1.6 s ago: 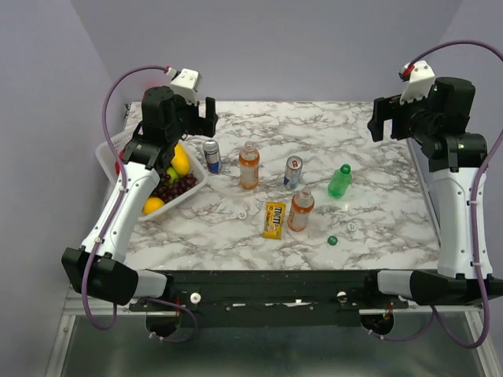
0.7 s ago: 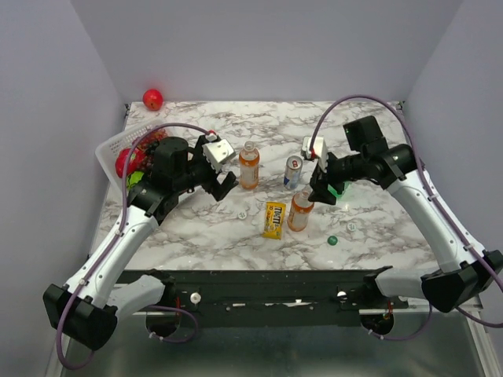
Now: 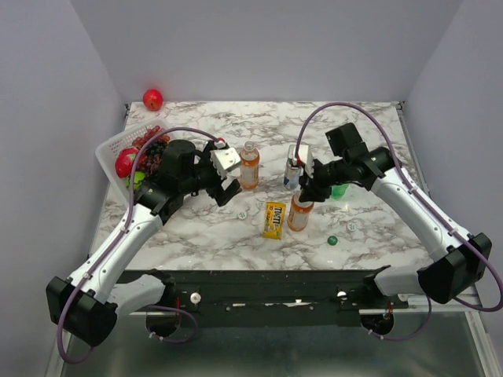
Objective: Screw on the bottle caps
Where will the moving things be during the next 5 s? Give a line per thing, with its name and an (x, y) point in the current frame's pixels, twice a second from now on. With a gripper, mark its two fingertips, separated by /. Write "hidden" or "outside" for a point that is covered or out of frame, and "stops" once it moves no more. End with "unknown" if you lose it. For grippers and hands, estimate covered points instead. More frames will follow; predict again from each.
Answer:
orange drink bottle: (300, 210) (295, 195) (289, 180) (288, 178) (288, 178) (288, 175) (291, 165) (291, 163) (291, 162) (291, 162) (291, 166)
robot's left gripper: (229, 164)/(243, 189) (270, 173)/(278, 200) (285, 173)/(292, 201) (289, 176)/(294, 199) (292, 178)/(296, 194) (291, 175)/(295, 190) (294, 162)/(299, 177) stops
robot's right gripper: (300, 198)/(301, 191) (299, 167)/(301, 161) (294, 161)/(296, 154) (293, 164)/(294, 158) (297, 160)/(302, 143) (339, 203)/(348, 188) (352, 231)/(360, 219) (353, 228)/(360, 215) (352, 232)/(358, 220) (350, 232)/(354, 222) (350, 232)/(353, 225)

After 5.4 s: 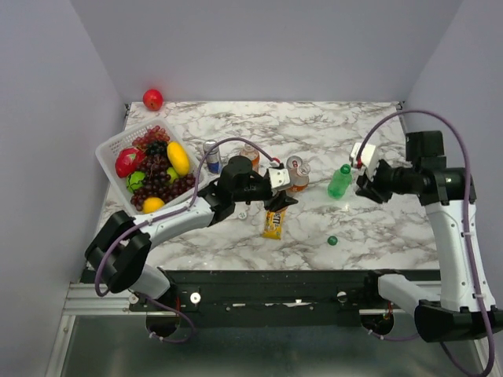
orange drink bottle: (290, 188) (302, 201) (291, 214) (290, 214) (289, 214) (289, 215) (288, 214) (287, 212) (287, 210) (287, 207) (287, 205)
robot's left gripper: (296, 187)/(298, 201) (307, 202)/(308, 216) (297, 214)/(297, 228) (297, 212)/(297, 227) (296, 212)/(296, 226) (296, 213)/(296, 227) (292, 213)/(294, 226) (291, 209)/(293, 222) (291, 209)/(294, 221) stops
robot's right gripper: (356, 192)/(360, 183) (314, 187)/(314, 177) (315, 201)/(314, 191) (310, 202)/(309, 193) (307, 209)/(306, 199) (308, 210)/(307, 201) (308, 212)/(310, 204) (304, 202)/(308, 196) (301, 196)/(306, 191) (298, 188)/(303, 183) (293, 190)/(302, 179)

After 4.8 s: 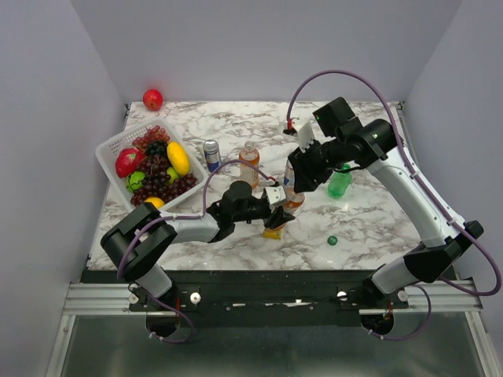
robot's right gripper: (295, 190)/(303, 181) (289, 181)/(303, 163) (307, 195)/(309, 165) (303, 210)/(298, 179) (302, 207)/(298, 177) (303, 208)/(299, 178) (304, 207)/(301, 177) (305, 208)/(304, 178) (310, 214)/(310, 186) (305, 206)/(306, 178) (304, 205)/(305, 177)

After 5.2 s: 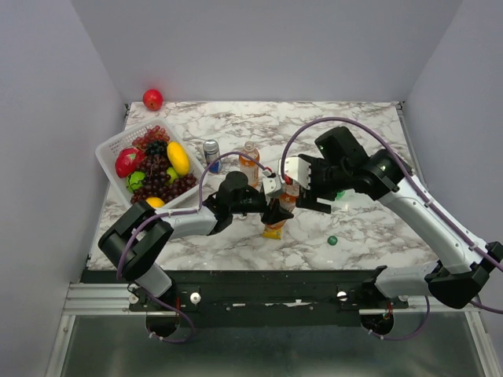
orange drink bottle: (284, 204) (284, 204) (277, 207) (276, 209) (276, 209) (275, 208) (258, 203) (255, 201) stops
white bottle cap: hidden (299, 183) (296, 196) hidden hidden hidden hidden hidden hidden (285, 186) (284, 194)
robot's left gripper: (292, 204)/(294, 215) (288, 206)/(290, 218) (279, 210)/(280, 223) (278, 212)/(279, 224) (279, 211)/(279, 223) (278, 211)/(278, 223) (262, 201)/(266, 212) (253, 199)/(259, 209) (254, 195)/(259, 207) (258, 195)/(261, 208) (258, 199)/(259, 211)
robot's right gripper: (308, 205)/(309, 177) (306, 184)/(307, 159) (308, 202)/(299, 178) (304, 210)/(294, 190) (300, 210)/(292, 195) (296, 205)/(291, 196) (280, 192)/(281, 185) (277, 187)/(281, 185) (281, 152)/(290, 146) (302, 189)/(298, 167) (296, 203)/(287, 186)

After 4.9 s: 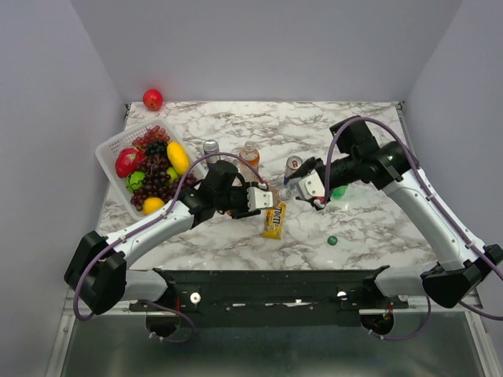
orange drink bottle: (254, 200) (254, 200) (251, 196) (246, 192) (249, 195) (252, 199) (253, 200) (246, 191) (247, 192) (252, 195) (255, 198)
white bottle cap: (284, 194) (284, 195) hidden hidden (278, 178) (283, 190) (282, 193) hidden hidden hidden (284, 187)
robot's left gripper: (258, 199)/(259, 211) (258, 199)/(259, 212) (255, 191)/(257, 203) (240, 187)/(247, 197) (250, 190)/(254, 201) (256, 197)/(257, 209) (255, 197)/(256, 209) (246, 185)/(251, 196) (238, 183)/(244, 193) (248, 188)/(252, 198) (258, 194)/(260, 205)
robot's right gripper: (296, 197)/(287, 178) (290, 204)/(282, 192) (279, 185)/(276, 176) (269, 170)/(272, 169) (284, 151)/(286, 142) (292, 201)/(285, 181) (285, 197)/(281, 188) (272, 172)/(271, 165) (268, 168)/(272, 168) (283, 159)/(284, 145) (288, 194)/(281, 175)

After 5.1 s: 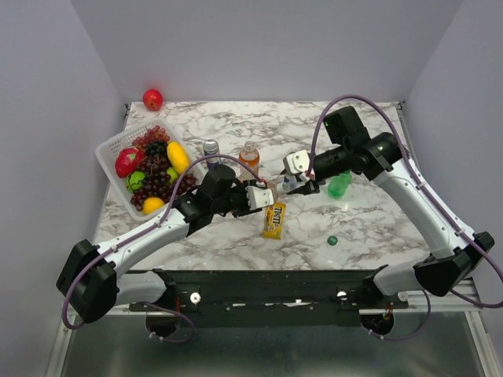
orange drink bottle: (255, 198) (254, 194) (253, 192) (254, 192) (255, 192) (258, 191) (264, 179) (285, 145) (319, 121) (333, 121) (330, 133)
white bottle cap: (284, 187) (282, 179) (281, 172) (280, 172) (280, 171) (280, 170) hidden hidden hidden hidden hidden
robot's left gripper: (258, 193)/(260, 205) (258, 194)/(260, 205) (253, 180)/(260, 191) (248, 177)/(256, 186) (263, 189)/(268, 199) (267, 188)/(272, 200) (270, 177)/(278, 186) (265, 167)/(282, 190) (257, 164)/(273, 189) (250, 175)/(264, 201) (250, 177)/(262, 203)
robot's right gripper: (287, 193)/(281, 175) (285, 193)/(281, 184) (275, 174)/(275, 166) (267, 169)/(272, 156) (272, 180)/(272, 158) (271, 177)/(271, 167) (270, 154)/(274, 147) (274, 136)/(280, 129) (327, 77)/(335, 71) (335, 102)/(342, 98) (328, 112)/(334, 108)

